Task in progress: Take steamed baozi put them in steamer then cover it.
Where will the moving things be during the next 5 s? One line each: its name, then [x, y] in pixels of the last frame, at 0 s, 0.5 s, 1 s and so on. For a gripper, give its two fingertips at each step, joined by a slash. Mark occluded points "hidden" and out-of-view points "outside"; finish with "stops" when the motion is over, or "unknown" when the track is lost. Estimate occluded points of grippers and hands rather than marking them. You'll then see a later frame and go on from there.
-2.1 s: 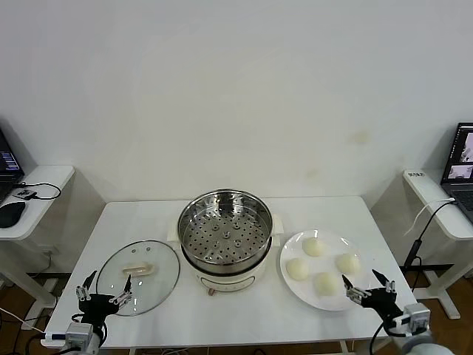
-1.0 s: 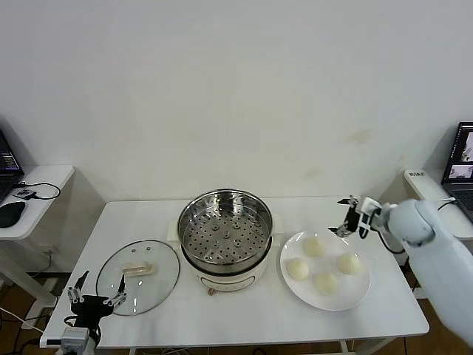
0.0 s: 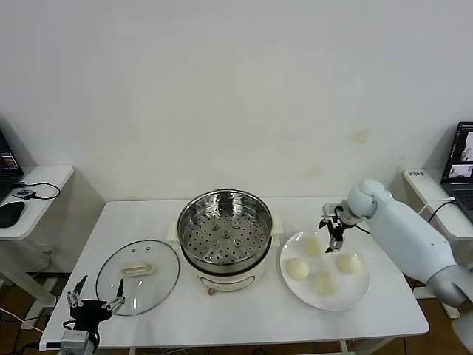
white baozi: [314, 246] [314, 246] [313, 245] [316, 228] [292, 215] [262, 205] [232, 194] [220, 204] [219, 209] stops
robot's right gripper: [318, 233]/[324, 256] [313, 236]/[318, 258] [314, 240]/[316, 255] [314, 216]/[316, 232] [279, 174]/[283, 190] [234, 164]/[245, 179] [218, 190]/[235, 199] [211, 206]/[228, 212] [212, 210]/[229, 215] [207, 207]/[231, 215] [211, 187]/[234, 202]

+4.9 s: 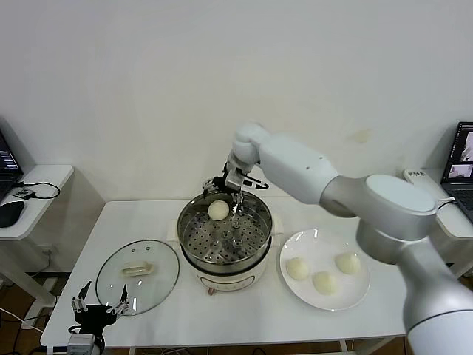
white baozi: [297, 268] [297, 268] [297, 268] [297, 268] [297, 268] [297, 268] [297, 268] [297, 268] [304, 248] [302, 225] [266, 201]
robot's left gripper: [90, 281]/[125, 283] [96, 279]/[130, 282] [94, 279]/[129, 282] [95, 283]/[129, 286] [95, 286]/[130, 289] [97, 288]/[130, 292] [98, 289]/[131, 293] [99, 289]/[132, 293] [100, 287]/[133, 291] [100, 283]/[134, 287] [95, 282]/[130, 286]
robot's right gripper: [208, 194]/[232, 206] [241, 173]/[256, 198] [291, 191]/[299, 218] [309, 218]/[316, 244] [305, 242]/[312, 268] [299, 256]/[304, 281] [298, 258]/[302, 283] [299, 262]/[302, 283] [306, 252]/[309, 272] [305, 209]/[307, 228] [257, 194]/[260, 213]

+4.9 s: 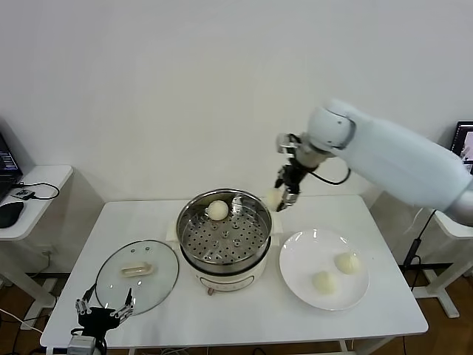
white baozi: [275, 198] [229, 210] [206, 226] [202, 232] [200, 235] stops
robot's left gripper: [96, 283]/[130, 287] [95, 283]/[130, 287] [96, 283]/[131, 287] [97, 283]/[131, 286] [98, 281]/[133, 285] [100, 281]/[134, 286] [100, 289]/[134, 292] [101, 294]/[134, 297] [100, 296]/[133, 300] stops
robot's right gripper: [268, 193]/[270, 213] [226, 207]/[230, 226] [207, 221]/[210, 240] [202, 222]/[204, 244] [213, 211]/[216, 236] [269, 204]/[277, 230] [320, 240]/[329, 268] [328, 264]/[337, 292] [324, 269]/[331, 296] [322, 272]/[328, 298] [324, 275]/[329, 297]

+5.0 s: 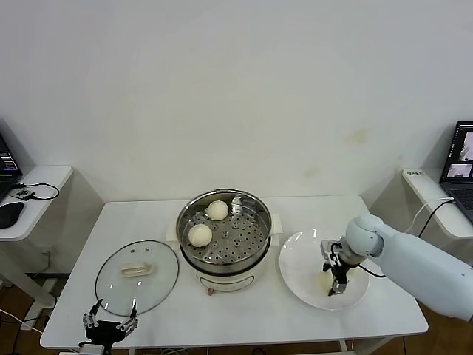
white baozi: [325, 283] [329, 271] [312, 221] [262, 207] [236, 213] [226, 233] [222, 246] [221, 251] stops
robot's left gripper: [102, 298]/[135, 302] [104, 295]/[137, 298] [98, 288]/[132, 291] [92, 284]/[127, 286] [89, 283]/[125, 286] [88, 284]/[124, 285] [90, 284]/[125, 285] [90, 283]/[125, 285] [92, 281]/[127, 283] [98, 276]/[133, 280] [100, 282]/[134, 286]
robot's right gripper: [324, 275]/[329, 297] [327, 263]/[331, 283] [307, 209]/[310, 229] [248, 190]/[260, 209] [222, 212]/[240, 225] [213, 234]/[235, 241] [211, 248]/[233, 252] [207, 250]/[234, 255] [212, 211]/[238, 227] [271, 180]/[281, 206] [319, 212]/[325, 237]

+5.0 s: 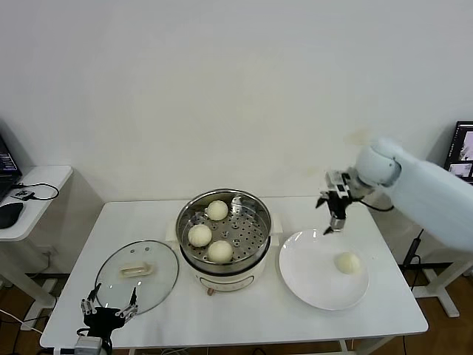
white baozi: [348, 263] [348, 263] [348, 263] [348, 263] [348, 262] [341, 248] [304, 209] [281, 200] [267, 210] [252, 221] [248, 226]
robot's left gripper: [100, 282]/[134, 286] [103, 285]/[136, 289] [103, 287]/[136, 291] [104, 288]/[137, 292] [106, 289]/[138, 293] [104, 286]/[136, 290] [97, 278]/[131, 282] stops
robot's right gripper: [319, 212]/[325, 237] [337, 241]/[343, 266] [342, 250]/[349, 274] [342, 252]/[350, 276] [346, 256]/[351, 275] [343, 245]/[347, 261] [306, 198]/[309, 214] [259, 191]/[262, 207] [243, 211]/[247, 226] [246, 221]/[249, 237] [248, 215]/[251, 236]

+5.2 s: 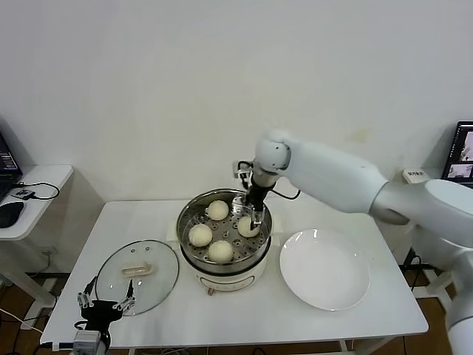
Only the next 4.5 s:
robot's left gripper: [96, 276]/[131, 279] [99, 266]/[134, 267] [102, 255]/[135, 257] [102, 243]/[133, 253] [119, 252]/[136, 269] [126, 258]/[136, 276] [124, 255]/[133, 273] [123, 248]/[132, 267] [123, 241]/[133, 259] [126, 247]/[132, 259]
robot's right gripper: [248, 208]/[252, 231] [258, 151]/[252, 177] [305, 150]/[284, 168] [352, 196]/[327, 205] [372, 225]/[346, 230] [379, 235]/[352, 240] [380, 241]/[353, 245] [381, 243]/[354, 248] [382, 245]/[355, 249] [381, 247]/[354, 251]

